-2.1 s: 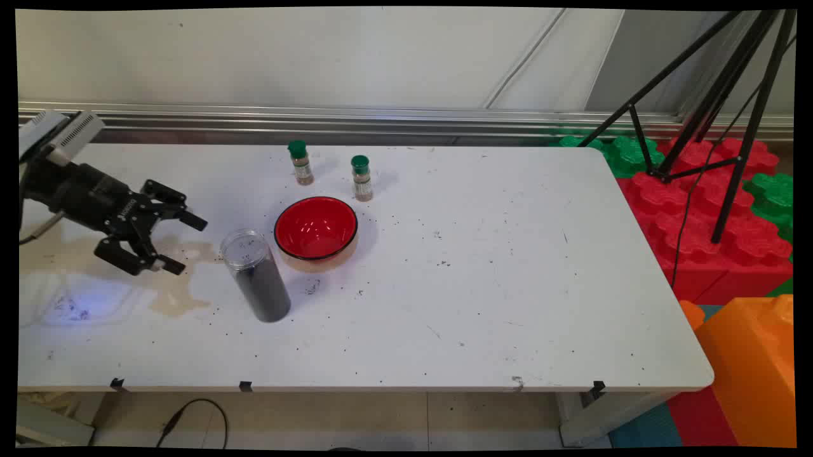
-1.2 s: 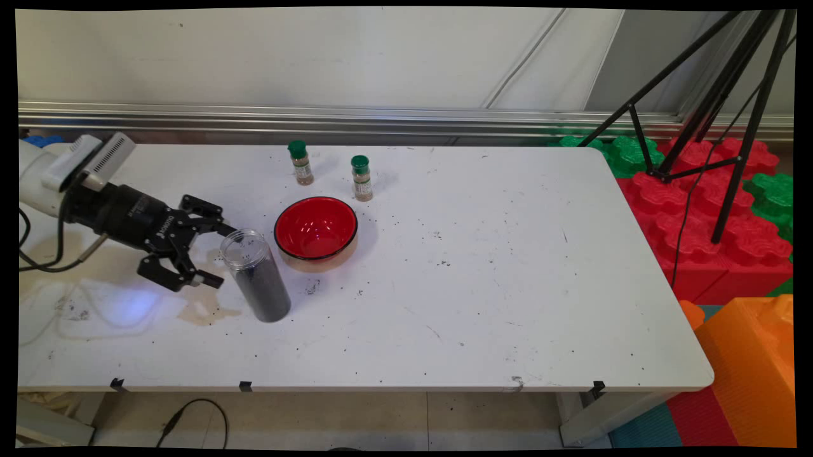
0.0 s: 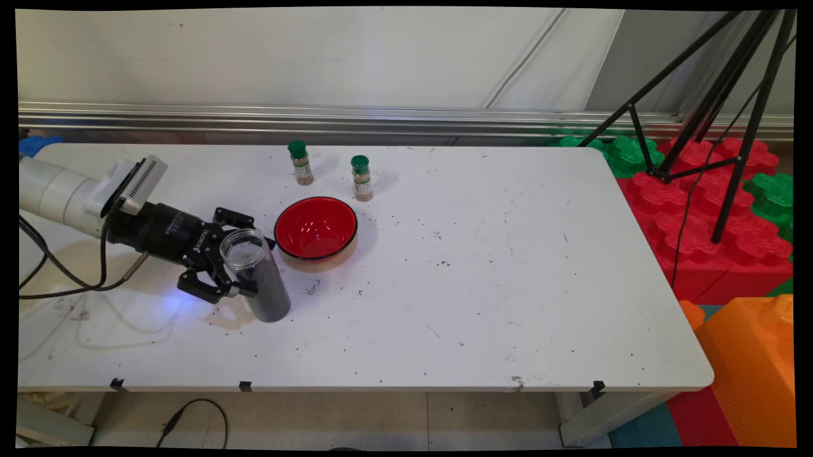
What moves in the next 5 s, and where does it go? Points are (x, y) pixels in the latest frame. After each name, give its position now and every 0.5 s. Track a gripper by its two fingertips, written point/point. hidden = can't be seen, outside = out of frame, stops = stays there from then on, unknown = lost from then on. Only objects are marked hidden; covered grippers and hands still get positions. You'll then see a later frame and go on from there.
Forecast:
clear jar of black seeds: (258, 277) (260, 275) (263, 272) (264, 265) (266, 250) (274, 217) (283, 183) (294, 151) (301, 129) stops
black robot gripper: (273, 244)/(255, 289) (276, 245)/(261, 287) (277, 251)/(271, 281) (277, 244)/(271, 273) (277, 228)/(272, 258) (281, 197)/(278, 224) (290, 166)/(289, 189) (302, 136)/(302, 157) (309, 112)/(309, 140) (315, 108)/(309, 143) (319, 111)/(310, 148)

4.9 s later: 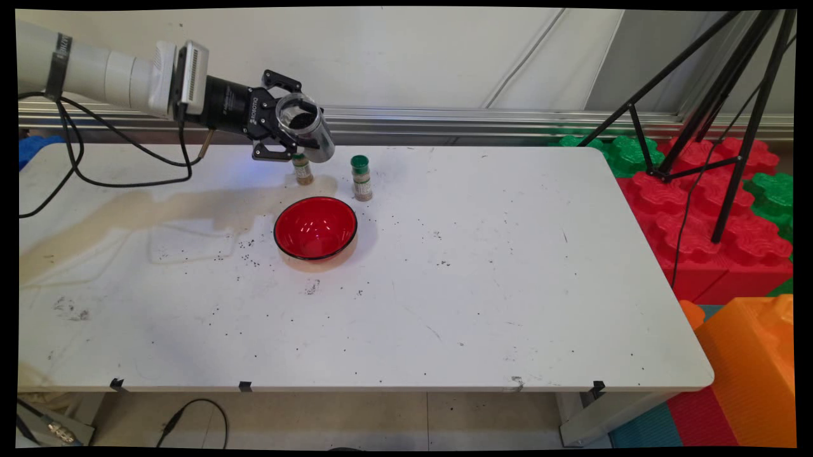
black robot gripper: (319, 110)/(310, 147) (321, 118)/(314, 156) (325, 124)/(318, 160) (327, 124)/(319, 158) stops

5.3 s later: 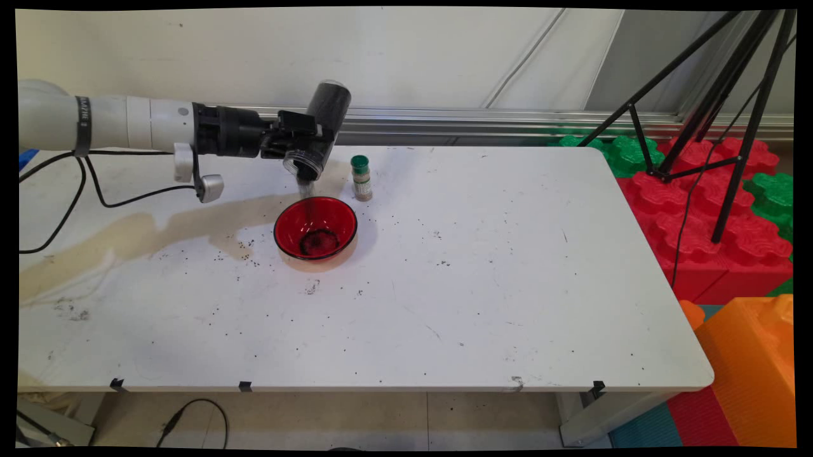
clear jar of black seeds: (319, 131) (318, 131) (318, 131) (318, 130) (318, 130) (318, 132) (318, 133) (317, 131) (313, 124) (303, 118) (288, 119)
black robot gripper: (330, 129)/(321, 143) (330, 129)/(321, 143) (329, 129)/(321, 142) (328, 129)/(321, 141) (328, 130)/(320, 141) (329, 132)/(320, 143) (329, 133)/(320, 145) (328, 129)/(319, 145) (325, 120)/(314, 141) (316, 110)/(306, 136) (299, 107)/(290, 137)

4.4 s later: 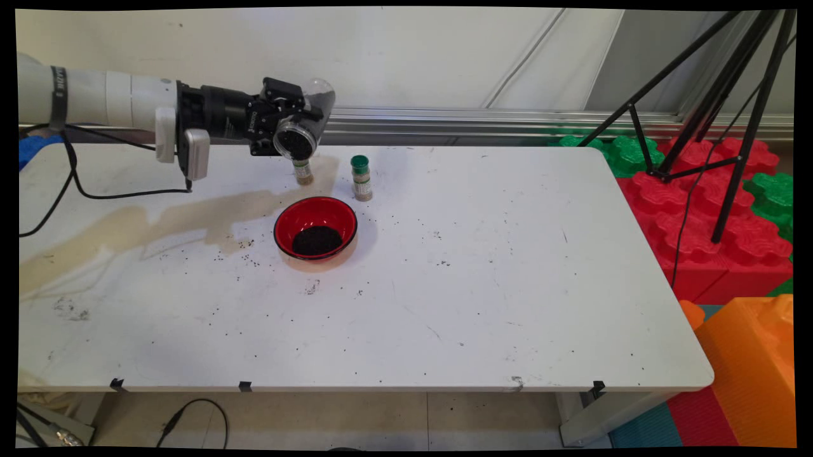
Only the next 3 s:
clear jar of black seeds: (306, 118) (291, 119) (275, 119) (259, 123) (240, 141) (230, 165) (234, 183)
black robot gripper: (319, 110)/(309, 136) (303, 107)/(293, 137) (286, 104)/(278, 138) (269, 105)/(262, 141) (246, 124)/(243, 154) (236, 150)/(234, 174) (238, 170)/(237, 190)

